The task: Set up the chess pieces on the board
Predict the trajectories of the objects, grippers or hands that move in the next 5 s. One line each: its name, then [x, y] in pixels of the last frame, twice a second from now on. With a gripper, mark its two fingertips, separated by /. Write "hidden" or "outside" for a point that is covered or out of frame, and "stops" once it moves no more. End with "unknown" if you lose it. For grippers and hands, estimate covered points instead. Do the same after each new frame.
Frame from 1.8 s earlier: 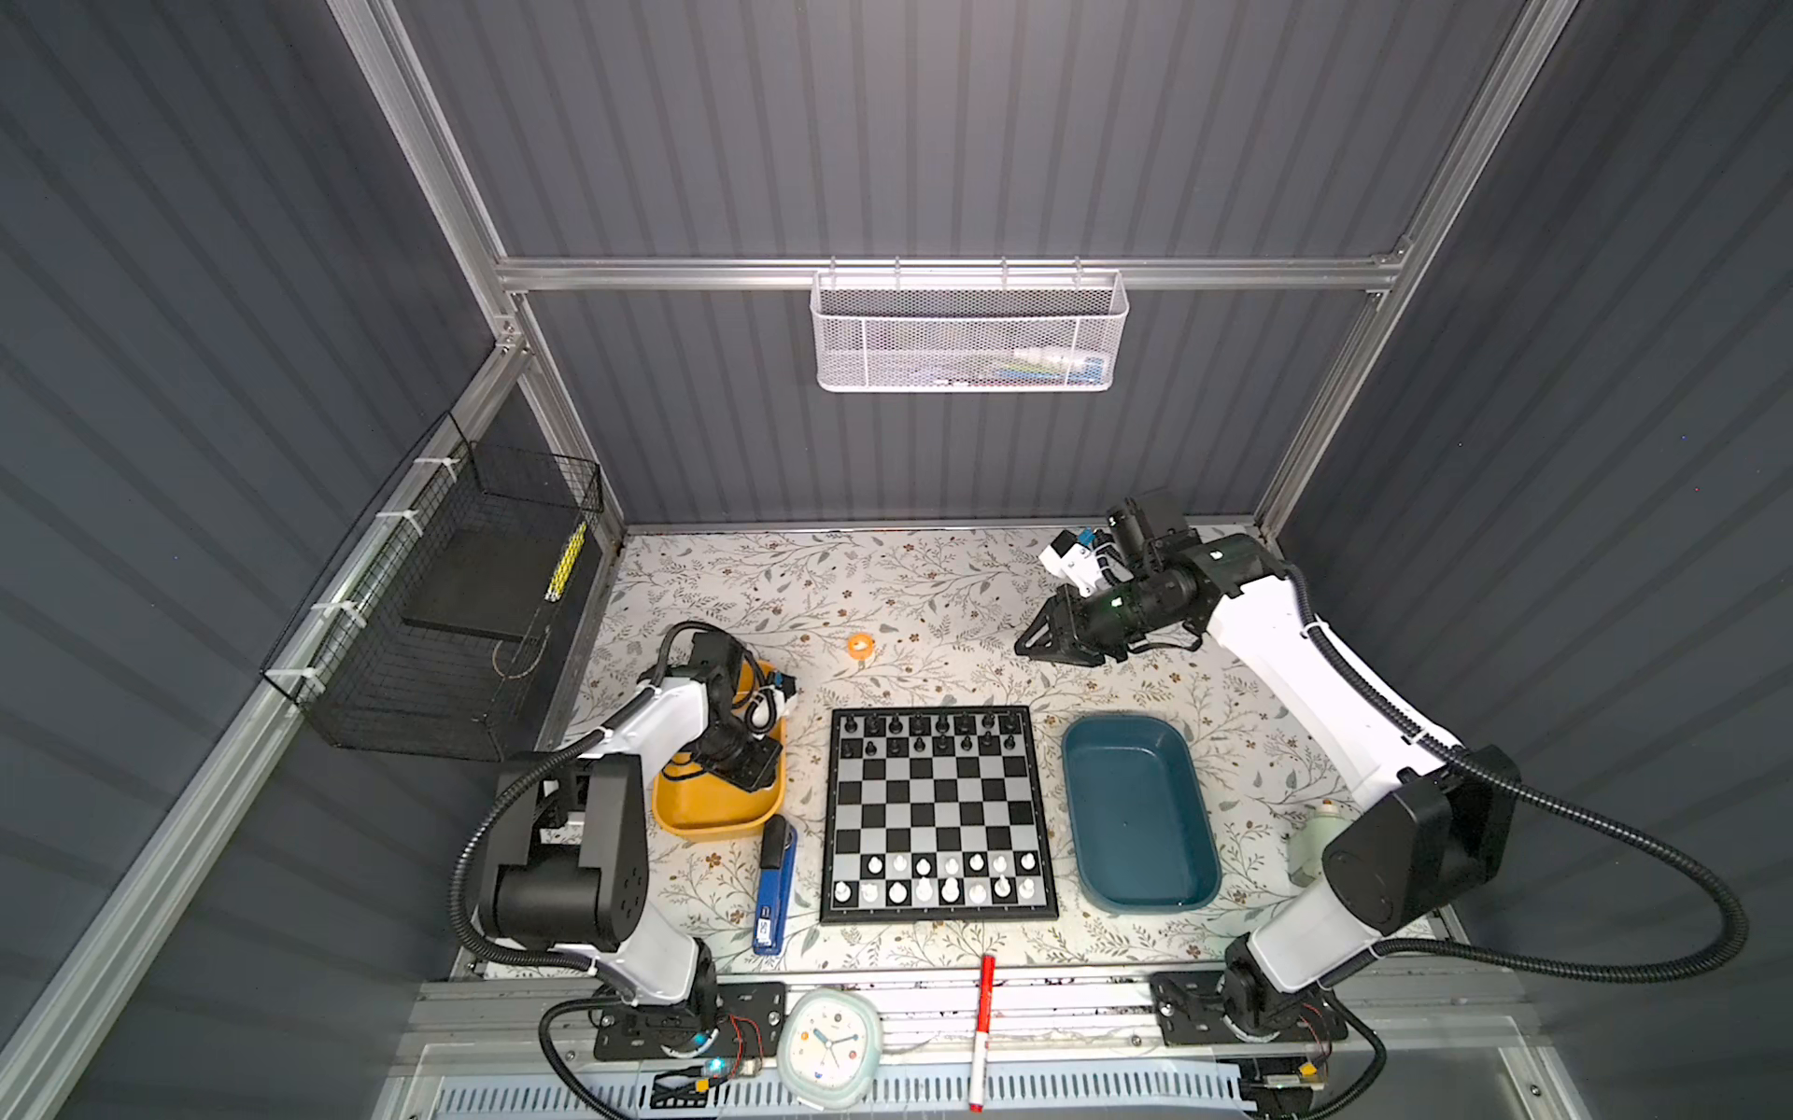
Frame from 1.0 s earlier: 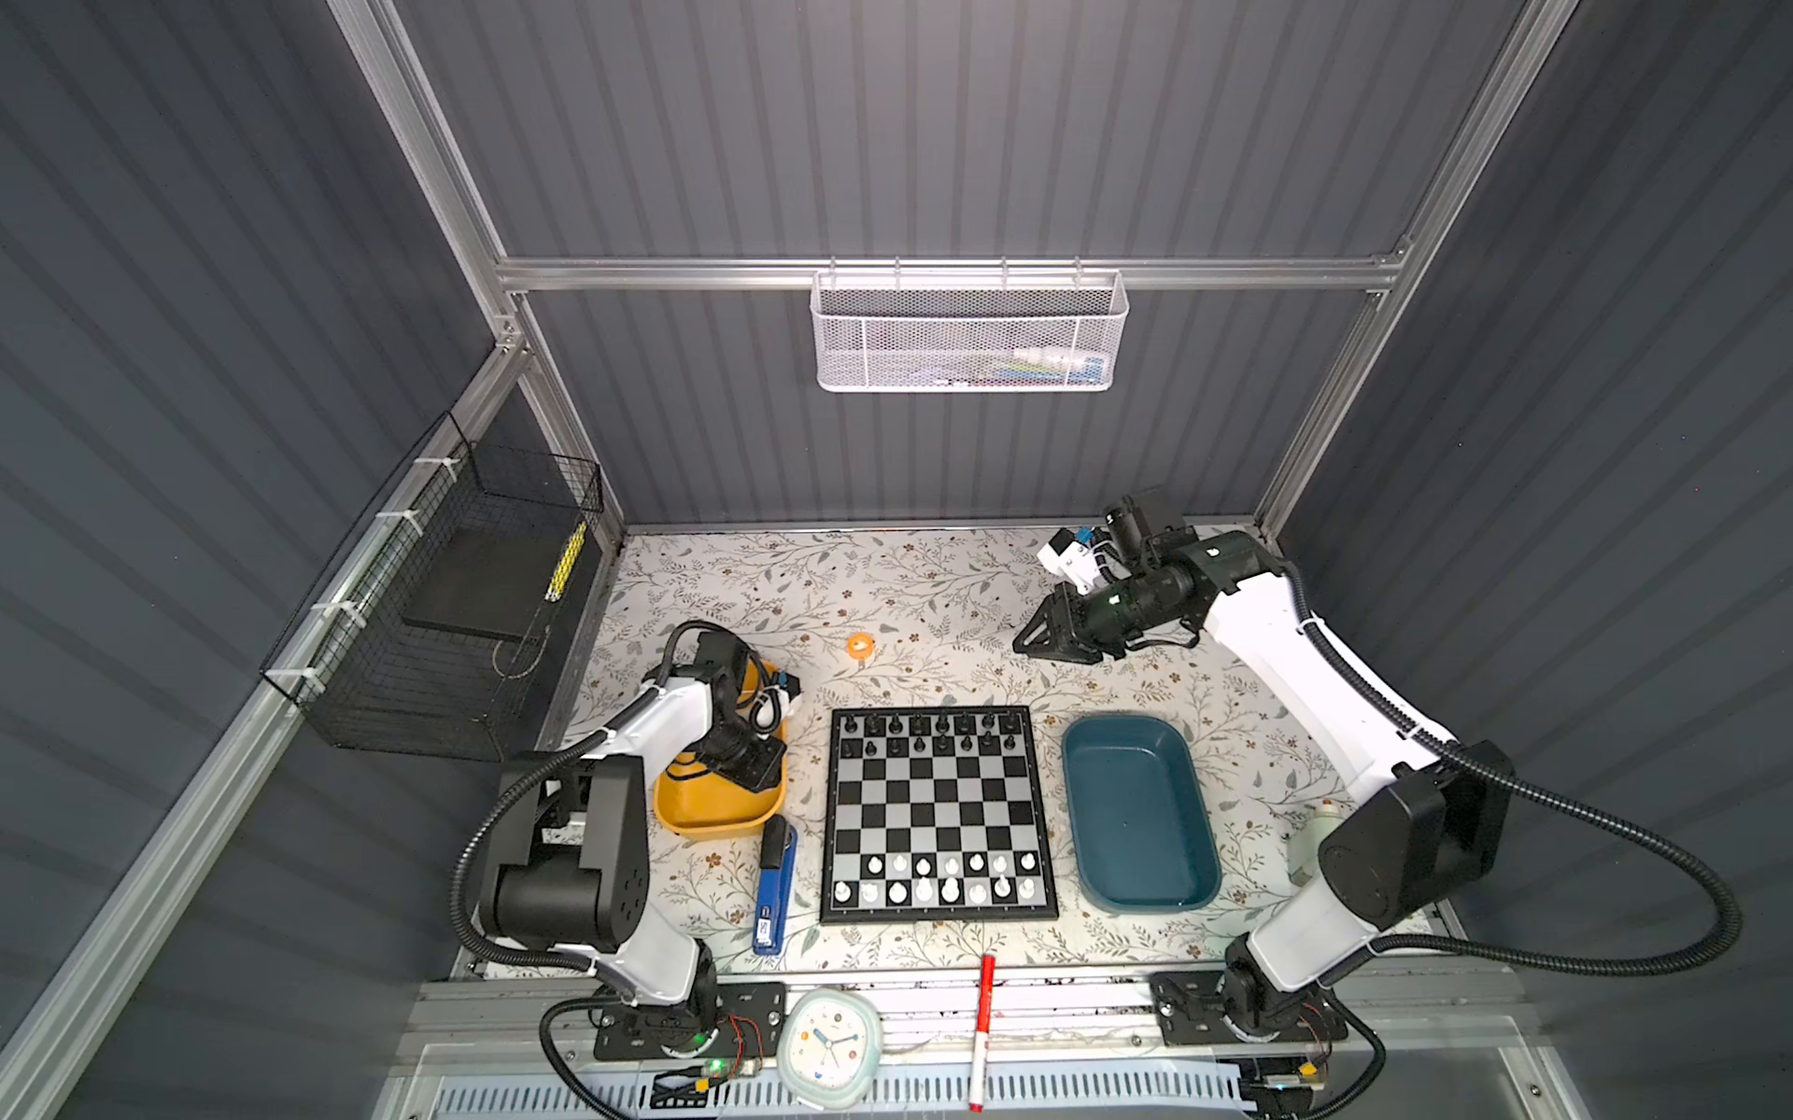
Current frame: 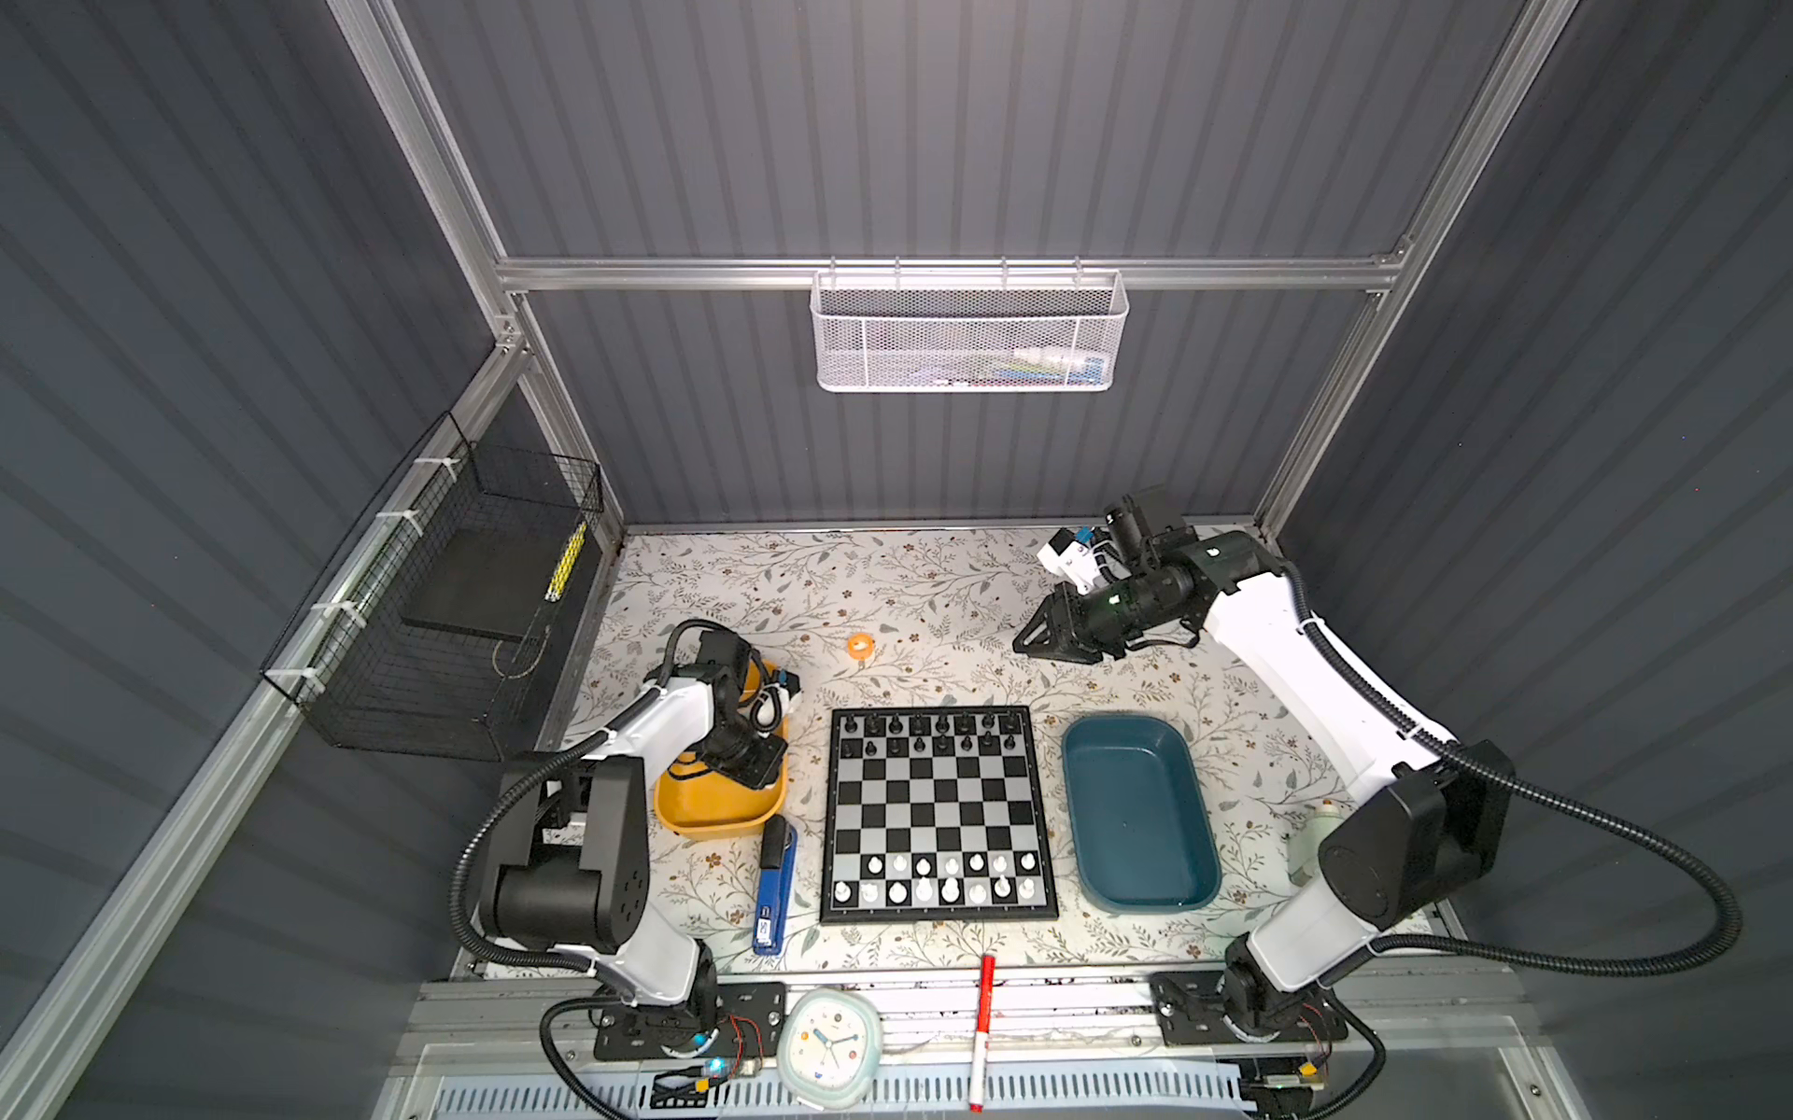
robot's left gripper: [765, 774]/[775, 779] [768, 774]/[777, 778] [766, 774]/[775, 779] [767, 775]/[773, 778] [767, 776]/[771, 778] [761, 776]/[765, 778] [754, 770]/[758, 773] [749, 766]/[752, 769] [745, 759]/[748, 762] [745, 746]/[748, 749] [775, 741]/[777, 744]

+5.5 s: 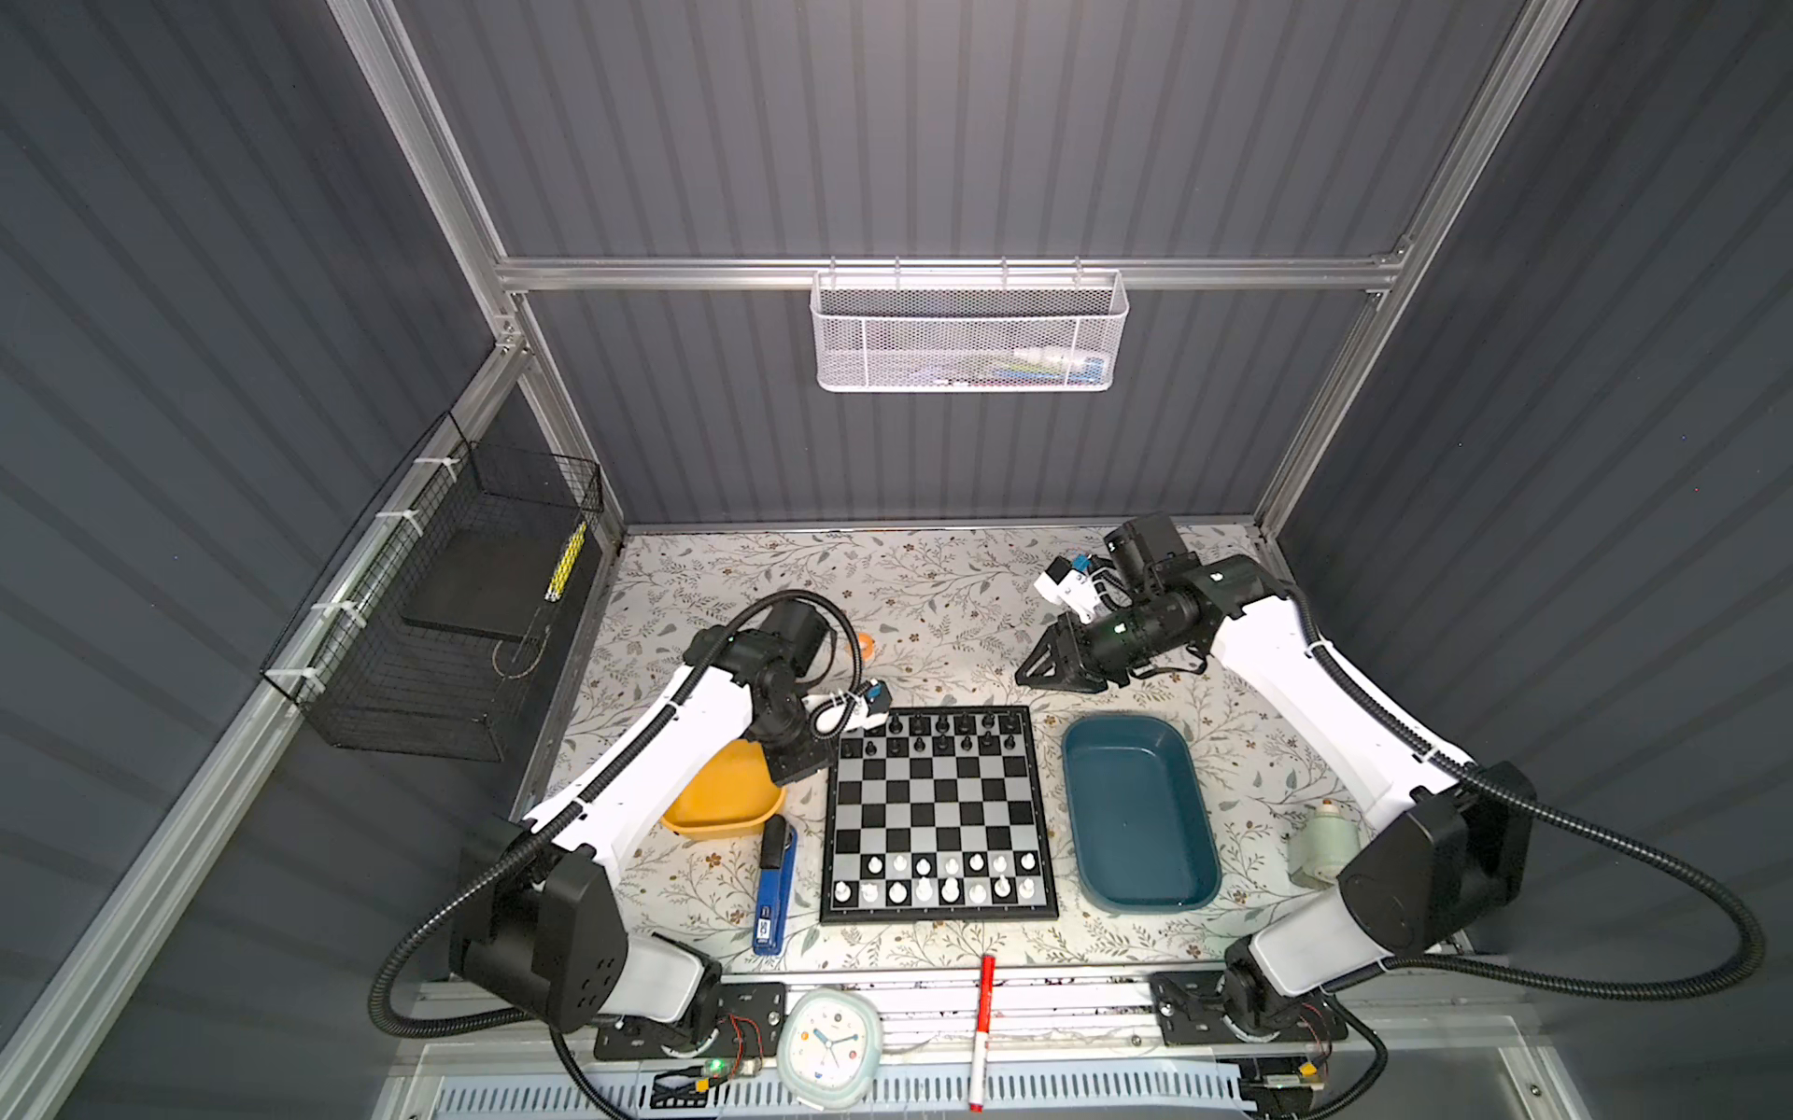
robot's left gripper: [816, 762]/[817, 766] [851, 810]/[852, 815] [845, 840]/[846, 845] [850, 848]/[851, 853] [849, 859]/[849, 864] [849, 860]/[850, 865] [849, 860]/[850, 865] [846, 853]/[849, 871] [850, 844]/[854, 863] [856, 813]/[861, 835] [849, 660]/[866, 692]
robot's right gripper: [1016, 680]/[1027, 684] [1041, 711]/[1052, 714] [1049, 722]/[1061, 725] [1050, 721]/[1062, 725] [1054, 723]/[1066, 727] [1054, 724]/[1066, 727] [1055, 724]/[1067, 727] [1054, 724]/[1067, 727] [1054, 724]/[1066, 727] [1049, 711]/[1062, 715] [1059, 628]/[1074, 634]

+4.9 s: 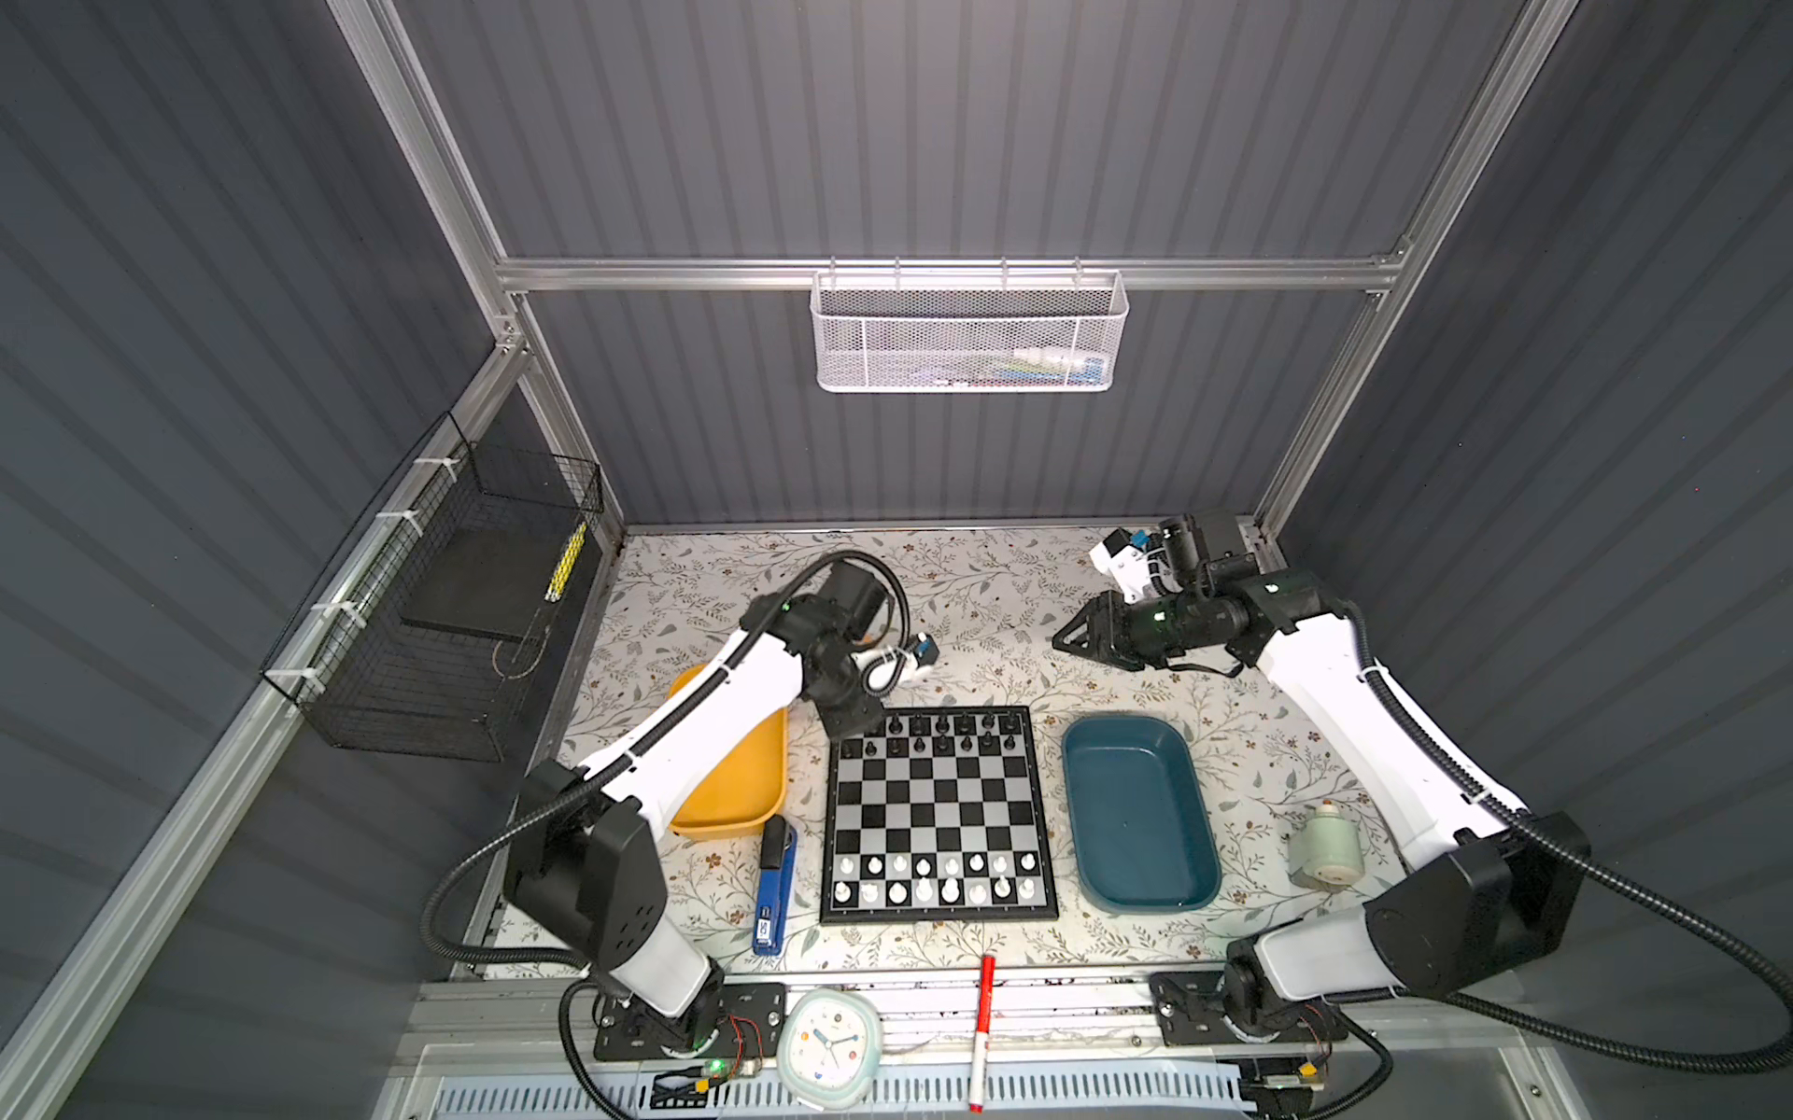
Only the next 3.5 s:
robot's left gripper: [855, 696]/[868, 727] [840, 608]/[876, 652] [772, 529]/[830, 565] [702, 578]/[773, 588] [668, 620]/[741, 621] [688, 693]/[755, 692] stops
robot's right gripper: [1053, 643]/[1068, 648] [1108, 586]/[1126, 596] [1170, 565]/[1205, 583] [1191, 606]/[1249, 619] [1187, 680]/[1252, 693] [1195, 684]/[1260, 701] [1181, 663]/[1244, 672] [1162, 662]/[1225, 666]

